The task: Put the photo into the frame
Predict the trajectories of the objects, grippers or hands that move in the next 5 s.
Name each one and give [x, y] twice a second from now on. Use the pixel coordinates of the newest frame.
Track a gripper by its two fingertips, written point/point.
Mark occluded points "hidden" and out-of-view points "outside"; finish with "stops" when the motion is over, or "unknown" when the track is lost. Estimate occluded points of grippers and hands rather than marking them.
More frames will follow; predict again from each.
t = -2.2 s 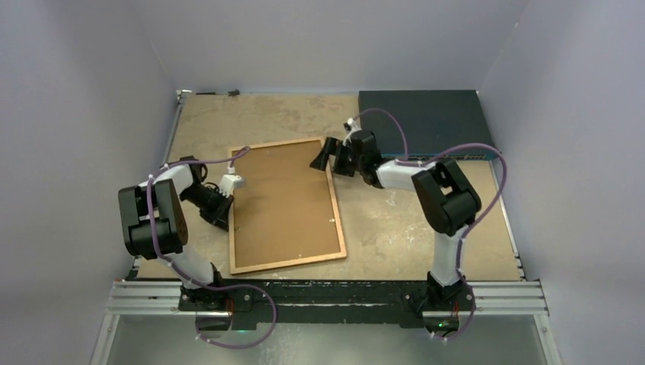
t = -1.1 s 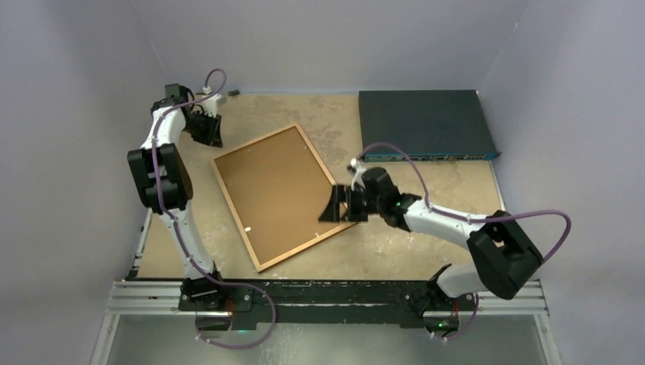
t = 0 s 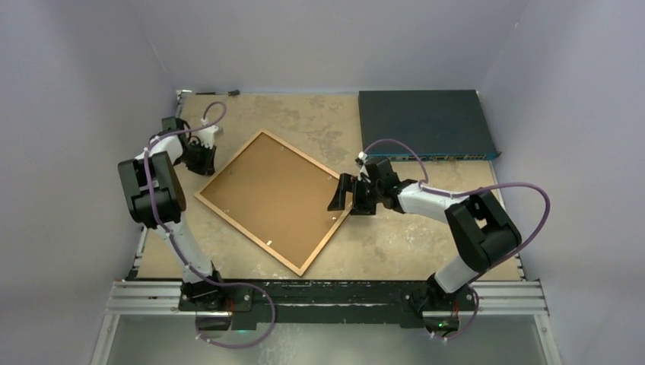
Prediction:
robot's left gripper: [215, 175]/[217, 176] [209, 196]/[211, 197] [212, 212]/[214, 214] [215, 204]/[222, 206] [220, 206]/[223, 206] [218, 204]/[221, 205] stops
robot's right gripper: [328, 208]/[349, 212] [326, 184]/[349, 186] [290, 176]/[314, 172] [230, 203]/[250, 195] [221, 202]/[240, 195] [219, 206]/[238, 201] [217, 206]/[235, 201] [214, 206]/[233, 200] [214, 204]/[233, 198] stops

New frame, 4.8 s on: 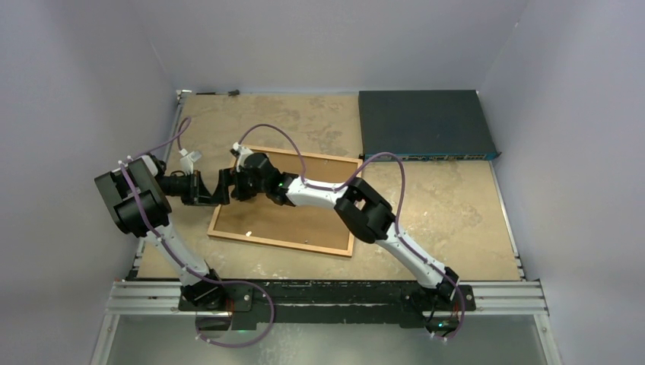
robot's left gripper: [218, 203]/[218, 202] [218, 203]/[218, 203] [218, 203]/[218, 202] [218, 203]/[218, 203] [218, 203]/[218, 203] [198, 197]/[207, 197] [180, 192]/[198, 195] [180, 195]/[197, 198] [186, 199]/[205, 202] [188, 193]/[207, 203] [190, 192]/[208, 211]
robot's right gripper: [212, 201]/[231, 195] [210, 200]/[229, 194] [210, 201]/[227, 195] [212, 199]/[229, 193] [211, 202]/[226, 195] [246, 200]/[260, 183] [275, 249]/[285, 230] [276, 251]/[283, 238] [277, 244]/[278, 243] [259, 235]/[259, 235] [262, 251]/[270, 236]

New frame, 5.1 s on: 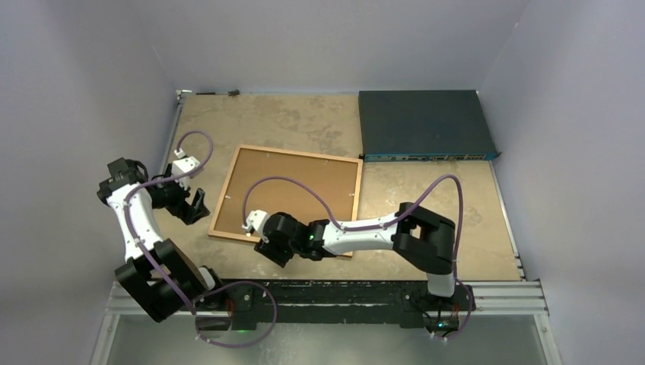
wooden picture frame: [290, 199] [290, 199] [290, 199] [293, 199] [299, 199] [296, 191] [293, 187] [291, 185] [288, 183] [284, 178] [280, 175]
robot's left gripper: [191, 194]/[209, 211] [193, 195]/[210, 212] [197, 198]/[213, 215] [200, 199]/[214, 217] [199, 191]/[212, 216] [214, 199]/[220, 230] [228, 179]/[230, 205] [234, 187]/[236, 205] [242, 186]/[242, 192] [237, 178]/[237, 183] [233, 174]/[233, 179]
robot's right gripper: [272, 257]/[279, 241] [271, 250]/[277, 240] [277, 246]/[283, 236] [279, 240]/[280, 238] [272, 236]/[273, 235] [265, 218]/[266, 217] [262, 212]/[263, 212] [261, 210]/[262, 209] [254, 206]/[267, 191] [259, 201]/[270, 171] [269, 203]/[273, 188]

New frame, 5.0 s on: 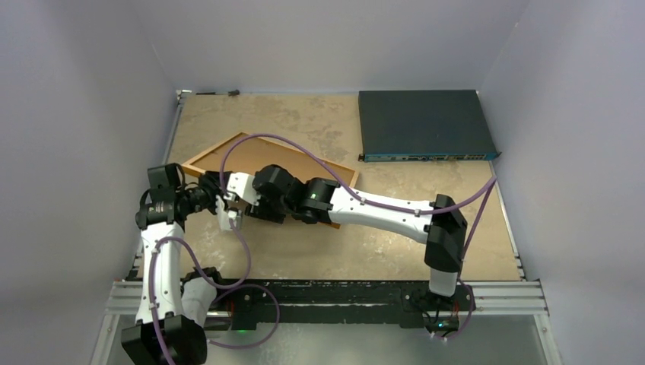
wooden picture frame: [280, 175] [277, 174] [276, 163] [289, 138] [320, 116] [335, 112] [335, 112] [336, 113] [322, 138] [307, 164] [294, 188]
robot's left gripper: [234, 173]/[233, 179] [230, 156]/[230, 180] [193, 119]/[217, 149] [165, 122]/[200, 133] [163, 147]/[196, 152] [172, 161]/[202, 166] [173, 161]/[204, 167] [179, 162]/[208, 168] [184, 169]/[212, 173] [185, 178]/[213, 182] [189, 187]/[215, 191]
robot's right gripper: [268, 207]/[273, 188] [268, 191]/[270, 184] [264, 159]/[268, 152] [277, 127]/[283, 123] [312, 94]/[318, 93] [334, 92]/[339, 92] [332, 82]/[337, 82] [333, 79]/[338, 80] [350, 92]/[354, 95] [338, 172]/[342, 174] [330, 178]/[339, 183]

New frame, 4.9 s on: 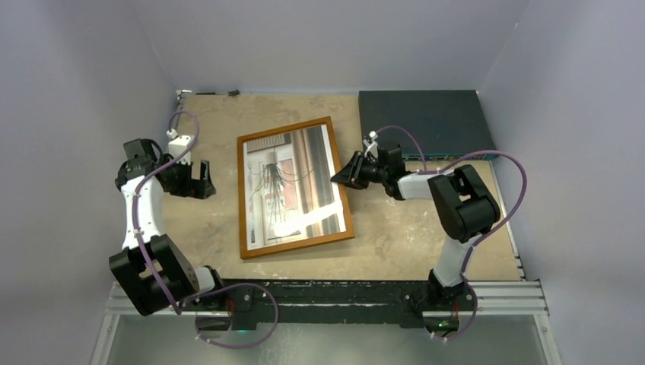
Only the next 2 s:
robot's left gripper: [188, 186]/[215, 190] [194, 187]/[220, 190] [221, 179]/[245, 181] [220, 173]/[246, 176] [223, 168]/[251, 172]
robot's right gripper: [332, 179]/[336, 181] [346, 160]/[367, 163] [404, 165]/[432, 174] [423, 161]/[451, 170] [421, 157]/[449, 164]

